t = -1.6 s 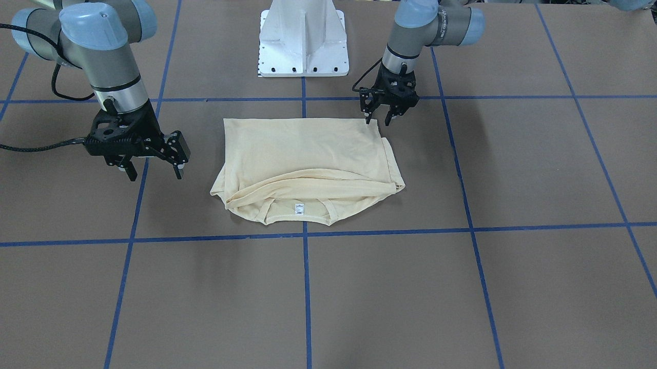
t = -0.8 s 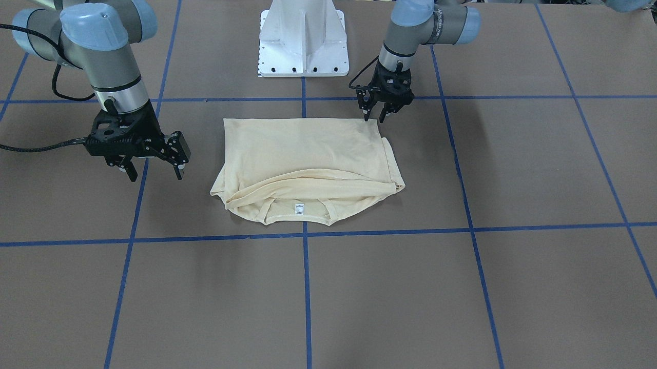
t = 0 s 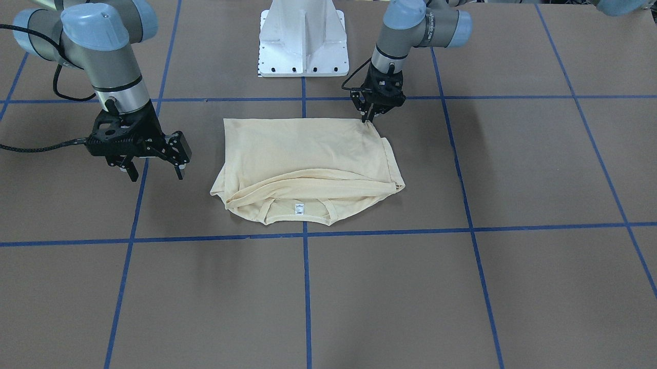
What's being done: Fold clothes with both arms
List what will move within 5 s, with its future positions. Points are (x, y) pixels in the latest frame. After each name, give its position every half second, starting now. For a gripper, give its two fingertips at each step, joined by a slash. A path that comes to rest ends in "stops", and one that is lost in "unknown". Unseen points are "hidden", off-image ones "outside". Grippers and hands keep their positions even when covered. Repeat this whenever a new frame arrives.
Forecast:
cream T-shirt: (306, 168) (319, 174) (331, 179) (348, 200) (366, 224) (372, 232) stops
robot's left gripper: (369, 122)/(363, 121) (370, 124)/(370, 124) (402, 154)/(401, 154) (437, 231)/(436, 231) (425, 295)/(423, 295) (455, 300)/(426, 292) (481, 280)/(440, 266) (487, 272)/(445, 258) stops
robot's right gripper: (182, 177)/(140, 180) (183, 177)/(141, 180) (184, 177)/(141, 180) (184, 178)/(142, 180) (186, 178)/(144, 180) (213, 180)/(173, 182) (287, 172)/(248, 168) (333, 175)/(300, 168) (329, 171)/(313, 167) stops

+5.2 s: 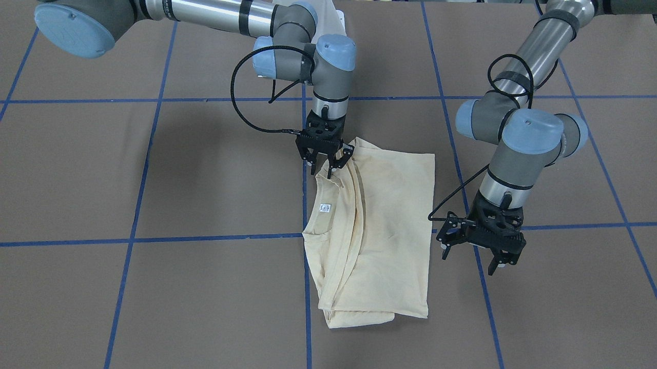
cream T-shirt: (372, 232) (360, 224) (348, 217) (338, 210) (332, 204) (327, 199) stops
robot's right gripper: (328, 176)/(313, 173) (324, 176)/(317, 174) (301, 171)/(301, 171) (264, 157)/(264, 157) (269, 143)/(269, 143) (271, 138)/(266, 137) (291, 140)/(263, 137) (328, 160)/(292, 156) (324, 172)/(295, 171) (311, 174)/(288, 174) (267, 170)/(244, 172)

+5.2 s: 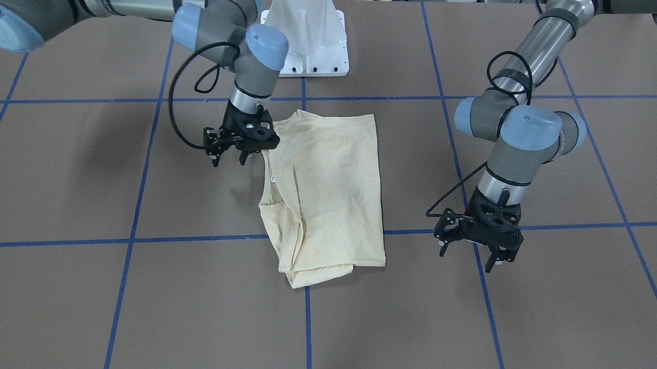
robot's left gripper: (485, 268)/(444, 253) (485, 268)/(444, 253) (485, 268)/(443, 253) (483, 266)/(441, 252) (482, 266)/(440, 252) (482, 266)/(440, 252) (481, 265)/(440, 252) (478, 263)/(437, 249) (450, 224)/(412, 210) (411, 151)/(379, 140) (392, 131)/(362, 123)
robot's right gripper: (242, 163)/(217, 165) (246, 159)/(216, 161) (301, 204)/(273, 205) (315, 229)/(289, 228) (305, 228)/(294, 228) (289, 224)/(288, 224) (257, 226)/(257, 226) (263, 224)/(246, 225) (264, 188)/(224, 189) (261, 142)/(223, 141) (263, 137)/(226, 136)

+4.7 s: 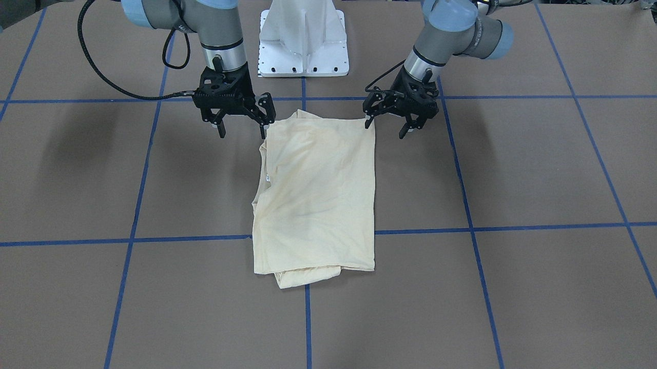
robot's left gripper: (399, 137)/(368, 127) (387, 130)/(362, 124) (380, 128)/(362, 124) (376, 126)/(360, 121) (372, 126)/(357, 122) (365, 126)/(362, 125) stops
robot's right gripper: (263, 137)/(226, 136) (263, 136)/(226, 136) (264, 136)/(226, 136) (264, 137)/(227, 136) (264, 136)/(227, 136) (265, 136)/(228, 135) (275, 130)/(241, 128) (280, 140)/(256, 137) (278, 144)/(259, 143) stops

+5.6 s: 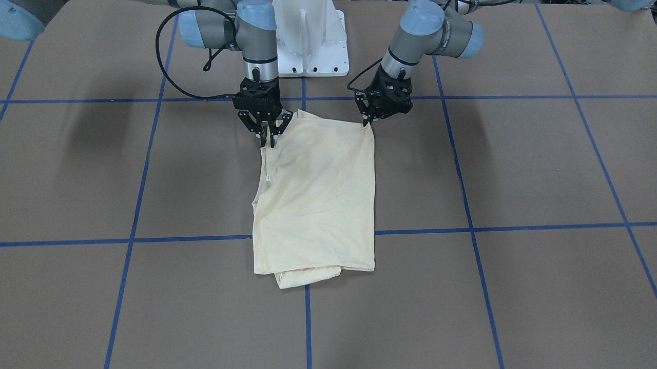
cream T-shirt: (316, 198) (316, 198) (313, 184) (309, 161) (306, 158) (304, 162) (302, 168) (305, 180) (306, 188) stops
robot's left gripper: (366, 125)/(365, 125) (365, 124)/(364, 124) (360, 110)/(359, 110) (354, 84)/(353, 83) (350, 63)/(349, 62) (345, 94)/(344, 94) (357, 126)/(356, 126) (364, 154)/(363, 154) (370, 181)/(370, 181) (391, 198)/(368, 194) (437, 210)/(397, 200)
robot's right gripper: (274, 146)/(264, 146) (268, 147)/(268, 147) (269, 139)/(268, 139) (261, 107)/(260, 107) (254, 94)/(254, 94) (250, 135)/(249, 135) (253, 160)/(252, 160) (262, 180)/(261, 180) (260, 197)/(258, 197) (272, 216)/(247, 213) (303, 181)/(264, 177)

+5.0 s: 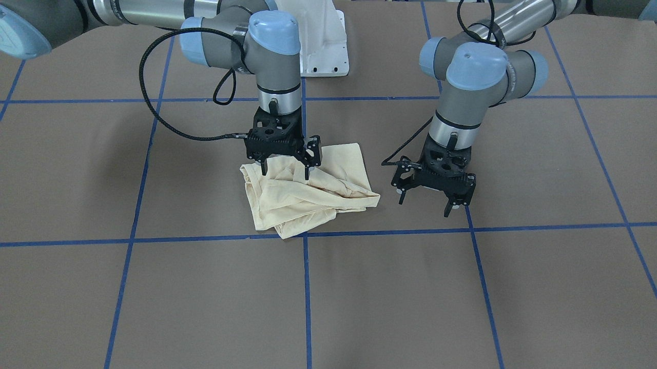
cream T-shirt: (307, 189) (307, 189) (307, 189) (307, 198) (307, 209) (307, 218) stops
robot's left gripper: (438, 211)/(398, 200) (458, 217)/(417, 204) (459, 218)/(418, 204) (459, 217)/(418, 205) (459, 217)/(418, 204) (460, 216)/(419, 203) (463, 212)/(421, 199) (474, 199)/(432, 185) (560, 158)/(511, 145) outside/(645, 115) outside
robot's right gripper: (304, 179)/(265, 175) (343, 159)/(307, 151) (339, 168)/(313, 160) (330, 175)/(312, 169) (308, 220)/(308, 220) (306, 253)/(302, 253) (318, 248)/(286, 245) (260, 227)/(214, 226) (112, 183)/(57, 188) outside outside

